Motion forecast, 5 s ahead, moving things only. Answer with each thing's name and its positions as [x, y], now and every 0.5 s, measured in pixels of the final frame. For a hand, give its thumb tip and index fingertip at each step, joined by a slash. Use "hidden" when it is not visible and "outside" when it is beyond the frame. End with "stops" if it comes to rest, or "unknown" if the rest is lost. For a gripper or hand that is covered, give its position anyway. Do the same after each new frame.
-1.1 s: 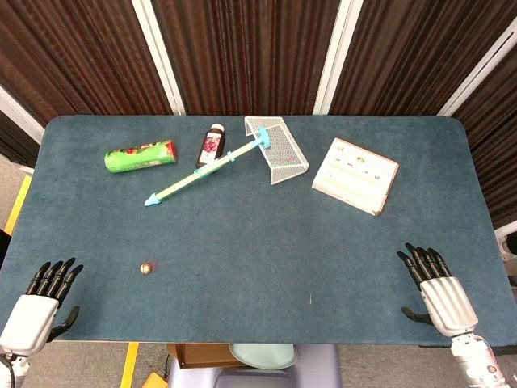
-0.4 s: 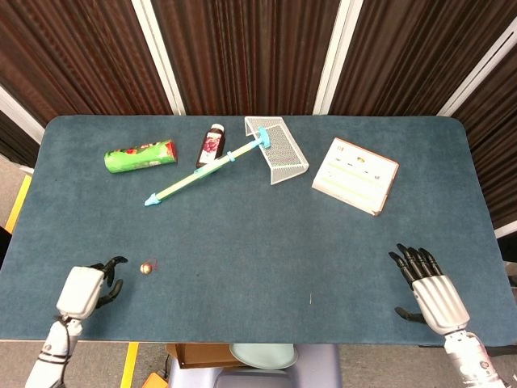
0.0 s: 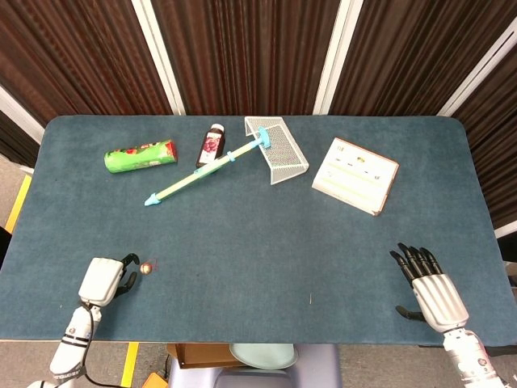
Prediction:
left robot hand: [135, 272]/[138, 263] [138, 270]/[140, 263] [142, 268]/[143, 264] [143, 269]/[144, 264] [144, 269]/[145, 264] [145, 269]/[145, 262] [144, 267]/[144, 261] [142, 265]/[142, 260] [143, 265]/[143, 260] [137, 271]/[138, 252] [124, 277]/[128, 238]

